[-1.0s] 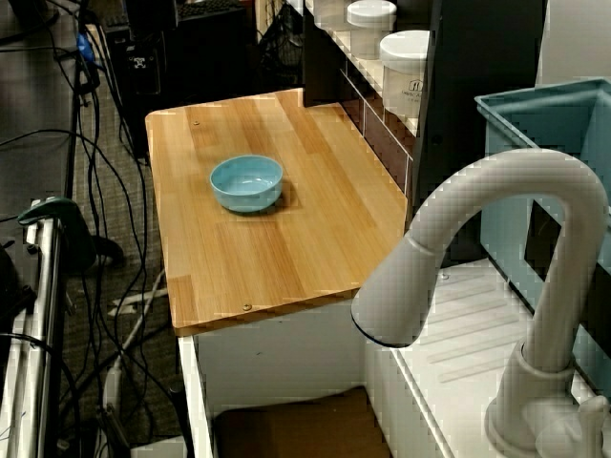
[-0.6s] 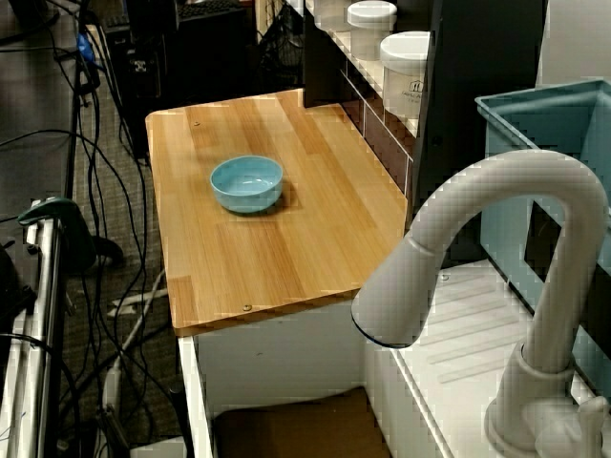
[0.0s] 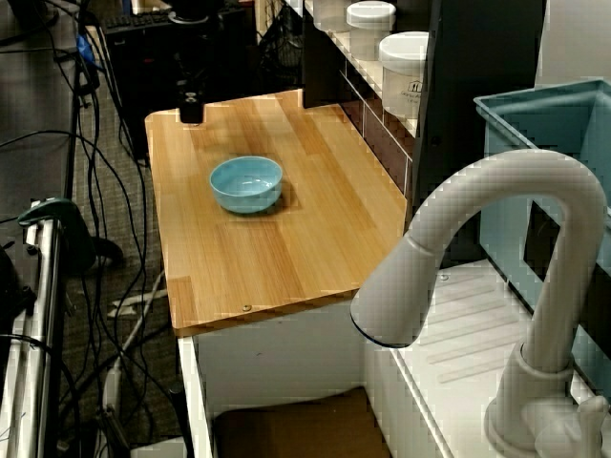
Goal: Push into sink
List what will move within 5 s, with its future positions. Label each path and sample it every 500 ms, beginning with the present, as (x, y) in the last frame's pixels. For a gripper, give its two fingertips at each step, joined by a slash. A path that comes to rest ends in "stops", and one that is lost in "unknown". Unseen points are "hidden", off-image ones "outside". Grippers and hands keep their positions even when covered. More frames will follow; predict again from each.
light blue bowl: (246, 184) (246, 184) (246, 184) (246, 184) (246, 184) (246, 185) (246, 186) (253, 199) (257, 207) (259, 208) (261, 214)
black robot gripper: (191, 123)/(193, 119) (206, 122)/(208, 119) (207, 128)/(209, 124) (210, 143)/(212, 138) (216, 156)/(218, 151) (226, 162)/(227, 157) (236, 168)/(236, 163) (222, 180)/(223, 175) (216, 183)/(218, 177) (223, 171)/(224, 166) (230, 172)/(232, 167)

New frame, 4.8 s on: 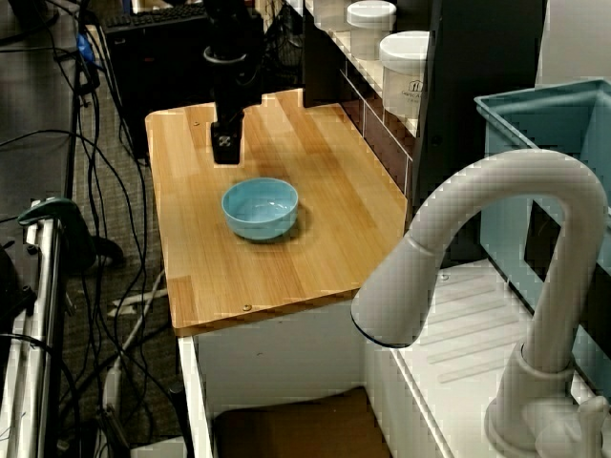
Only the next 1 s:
light blue bowl: (260, 209) (262, 220) (265, 232)
black robot gripper: (226, 163)/(228, 158) (236, 185)/(238, 179) (246, 206)/(247, 200)

